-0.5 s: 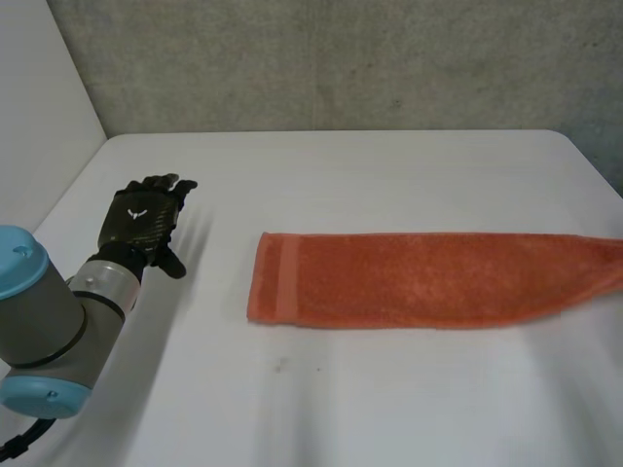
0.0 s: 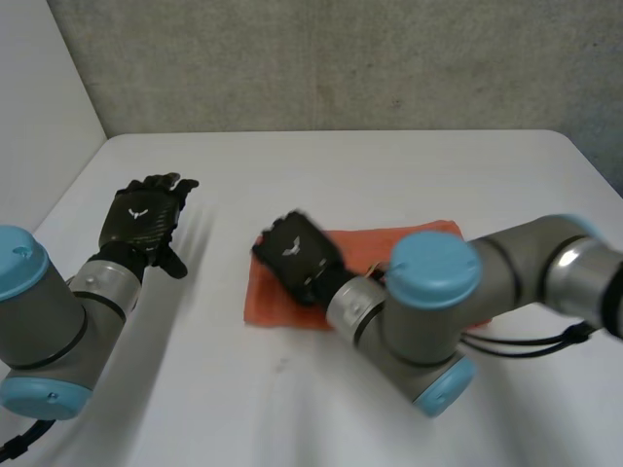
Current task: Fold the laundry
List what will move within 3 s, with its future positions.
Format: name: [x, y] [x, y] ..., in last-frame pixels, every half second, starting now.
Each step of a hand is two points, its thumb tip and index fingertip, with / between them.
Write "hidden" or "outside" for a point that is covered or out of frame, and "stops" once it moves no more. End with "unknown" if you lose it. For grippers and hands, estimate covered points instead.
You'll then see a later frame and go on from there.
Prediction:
orange towel: [364, 277] [364, 277] [364, 277] [339, 278] [320, 278] stops
left robot hand: [183, 273]/[198, 183] [232, 277]/[255, 185] [281, 281]/[312, 187] [255, 273]/[281, 175] [257, 277]/[277, 182] [276, 271]/[291, 181] [242, 236]/[251, 142]
right robot hand: [274, 278]/[254, 251] [363, 289]/[350, 263] [453, 299]/[445, 275] [352, 317]/[334, 288] [301, 310]/[277, 261] [370, 253]/[355, 175] [390, 206]/[379, 123]

